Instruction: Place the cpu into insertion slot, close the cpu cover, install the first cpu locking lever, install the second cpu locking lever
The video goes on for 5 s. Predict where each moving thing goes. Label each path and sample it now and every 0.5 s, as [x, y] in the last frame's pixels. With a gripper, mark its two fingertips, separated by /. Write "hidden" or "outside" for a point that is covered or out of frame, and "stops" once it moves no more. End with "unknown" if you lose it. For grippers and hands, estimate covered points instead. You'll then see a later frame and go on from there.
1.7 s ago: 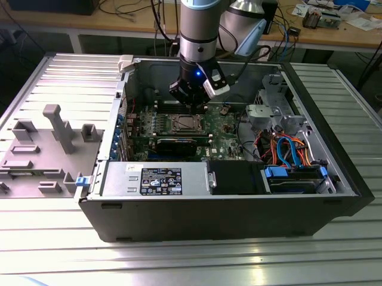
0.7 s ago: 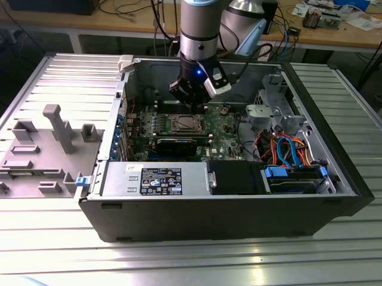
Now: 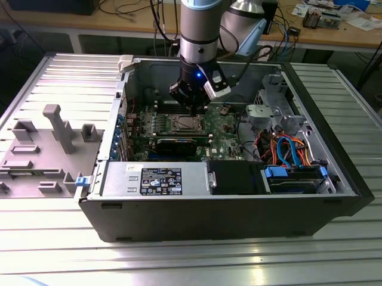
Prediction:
gripper: [193, 115]/[193, 115] [193, 114]/[193, 114] [193, 115]/[193, 115] [194, 117]/[193, 117] [194, 120]/[194, 120] [194, 123]/[194, 123] [190, 124]/[189, 124] [186, 126]/[186, 126] [183, 128]/[183, 128] stops

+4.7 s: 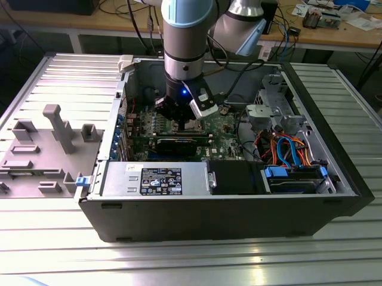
gripper: [182, 128]/[182, 128] [180, 128]/[180, 128] [178, 129]/[178, 129] [177, 131]/[177, 131] [175, 131]/[175, 131] [173, 131]/[173, 131] stops

